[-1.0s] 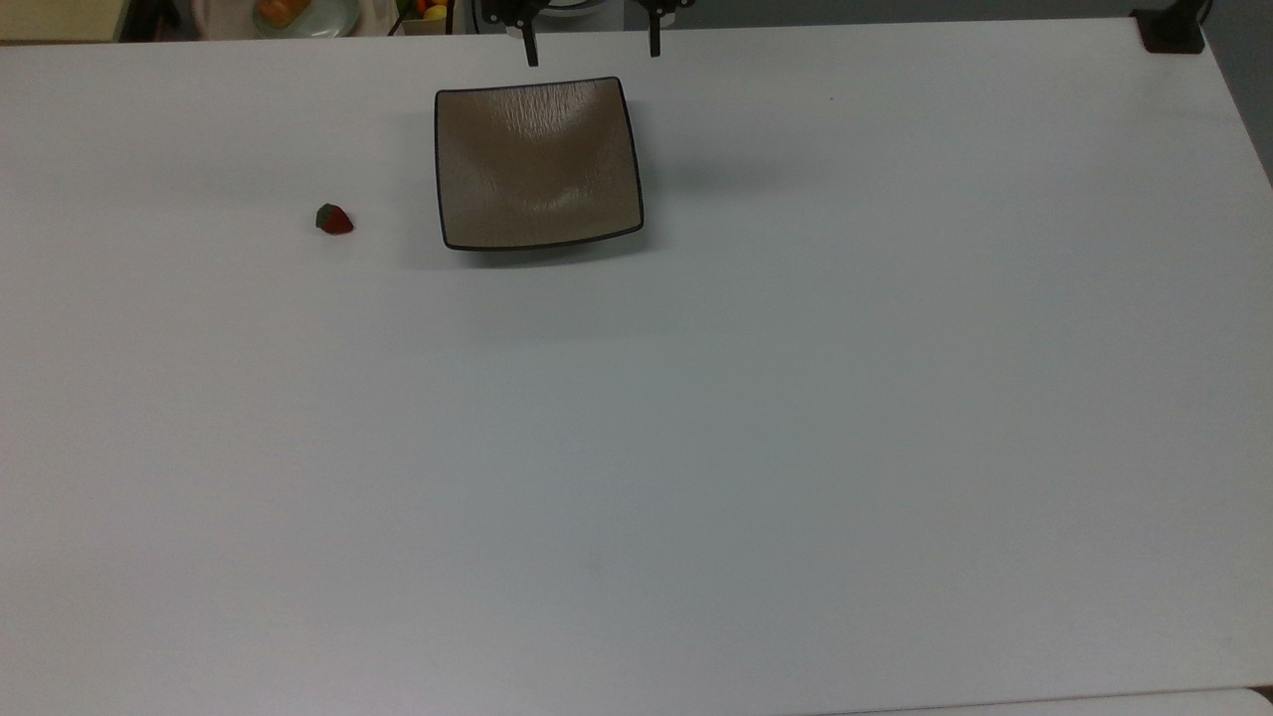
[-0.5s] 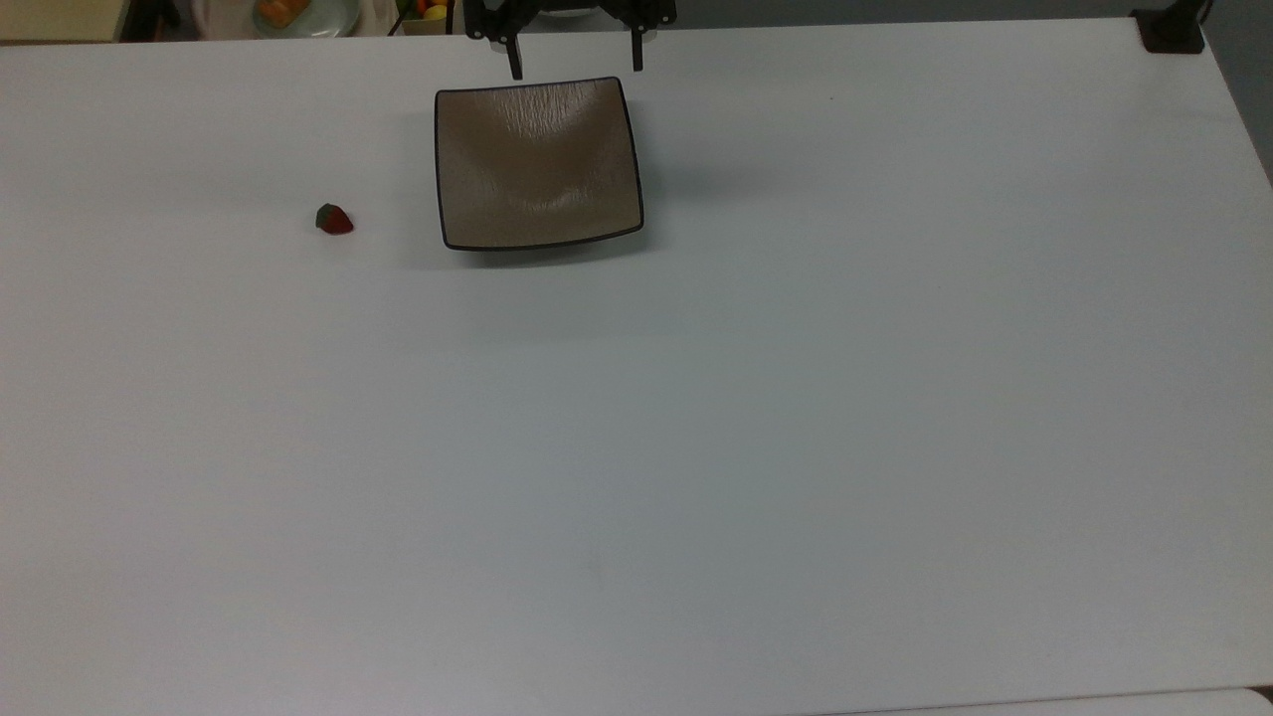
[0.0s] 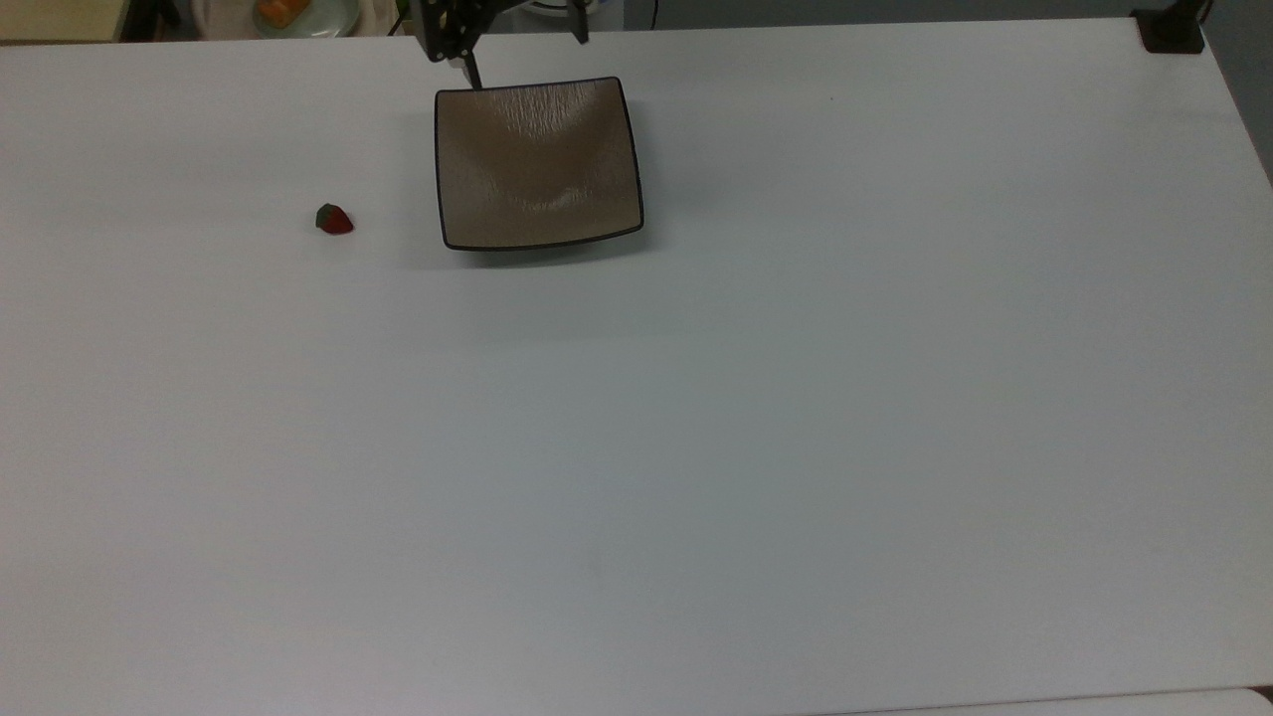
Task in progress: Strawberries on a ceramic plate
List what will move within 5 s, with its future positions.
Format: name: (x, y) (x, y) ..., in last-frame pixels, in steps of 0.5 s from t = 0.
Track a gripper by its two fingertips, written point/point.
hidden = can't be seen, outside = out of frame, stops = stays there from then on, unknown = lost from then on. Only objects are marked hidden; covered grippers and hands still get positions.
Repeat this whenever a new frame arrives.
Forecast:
red strawberry: (334, 219) (334, 219) (334, 219) (334, 219) (334, 219) (334, 219) (334, 219) (334, 219) (336, 219) (332, 219) (316, 196)
gripper: (475, 46)/outside (414, 50)/outside (354, 91)/(435, 32) (322, 147)/(396, 88) (307, 192)/(373, 132) (306, 220)/(362, 166) (318, 235)/(360, 191) (323, 234)/(351, 203) (330, 247)/(353, 220) (328, 243)/(345, 223) (308, 218)/(327, 198)

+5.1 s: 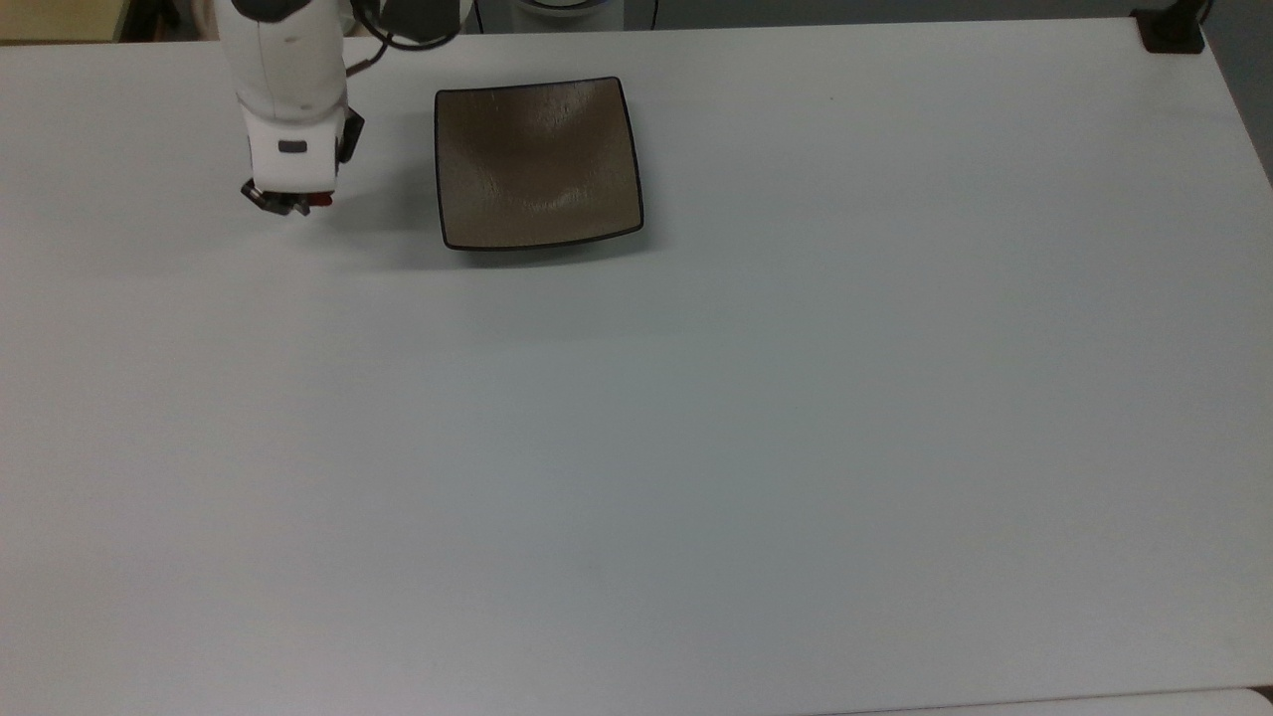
red strawberry: (314, 193) (329, 120) (407, 81) (499, 94) (525, 112) (540, 155) (547, 176) stops
gripper: (303, 210)/(323, 190) (318, 128)/(341, 108) (398, 82)/(427, 66) (491, 78)/(522, 70) (513, 105)/(542, 98) (535, 147)/(562, 141) (533, 164)/(571, 156) (511, 163)/(600, 153) (515, 77)/(620, 78) outside outside

